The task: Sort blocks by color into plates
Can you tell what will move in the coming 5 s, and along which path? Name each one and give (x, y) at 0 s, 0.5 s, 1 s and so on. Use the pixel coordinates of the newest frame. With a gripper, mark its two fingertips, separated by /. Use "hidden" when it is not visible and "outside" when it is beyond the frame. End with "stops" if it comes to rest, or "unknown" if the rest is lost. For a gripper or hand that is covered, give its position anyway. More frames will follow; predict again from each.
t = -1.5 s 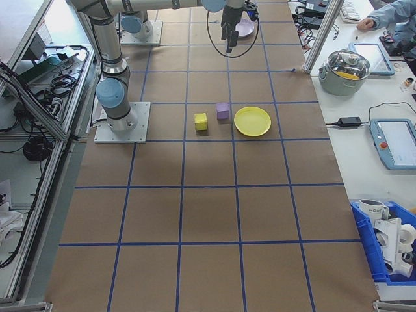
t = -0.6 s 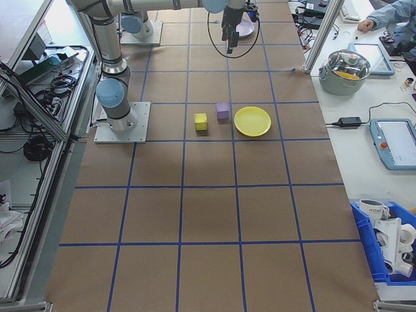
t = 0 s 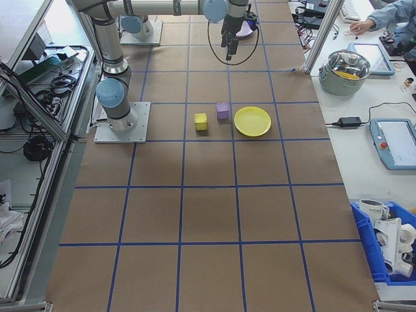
yellow block: (201, 122) (201, 122) (201, 122) (201, 122) (203, 121) (206, 121) (217, 120) (242, 116) (252, 116) (253, 118) (254, 120)
left gripper: (228, 60)/(229, 57) (214, 86)/(216, 82) (200, 112)/(203, 108) (200, 123)/(202, 118) (202, 125)/(205, 119) (205, 125)/(208, 118) (216, 123)/(219, 117) (242, 119)/(245, 114) (245, 117)/(249, 113) (237, 117)/(241, 113) (229, 117)/(234, 113)

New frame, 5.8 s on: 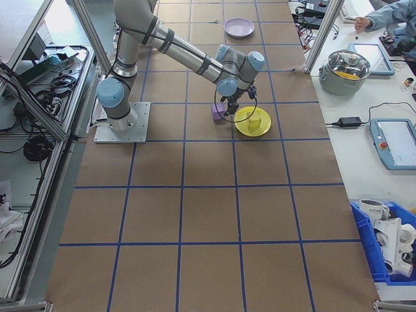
purple block: (218, 111) (219, 102) (220, 93) (220, 82) (217, 64) (217, 55) stops
left gripper: (226, 116)/(230, 111) (224, 107)/(228, 102) (222, 98)/(225, 92) (219, 86)/(222, 80) (215, 66)/(217, 60) (216, 57)/(217, 52) (218, 58)/(218, 52) (217, 58)/(218, 53) (214, 56)/(216, 51) (211, 54)/(212, 50) (210, 53)/(211, 50)

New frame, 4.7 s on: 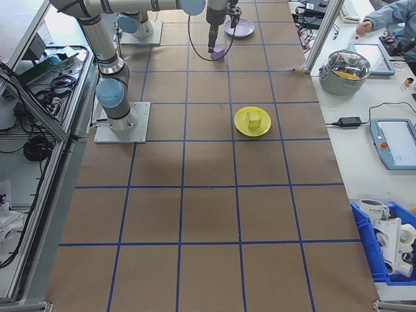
purple block: (218, 53) (218, 53) (218, 53) (218, 53) (218, 53) (218, 53) (219, 48) (219, 43) (227, 31) (234, 26) (238, 25)
right gripper: outside outside outside (228, 46)/(225, 42) (225, 50)/(222, 46) (224, 53)/(219, 50) (223, 49)/(219, 45) (222, 44)/(219, 40) (230, 32)/(226, 28) (235, 25)/(231, 22) (237, 23)/(233, 20)

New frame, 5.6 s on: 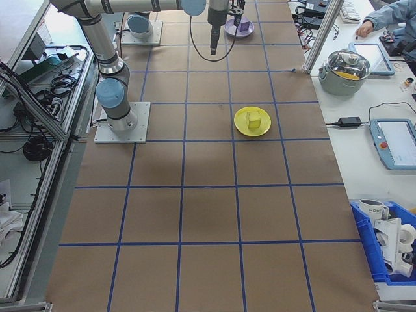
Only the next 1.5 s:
left gripper: (213, 55)/(214, 51) (214, 55)/(215, 51) (220, 59)/(220, 55) (230, 67)/(230, 63)

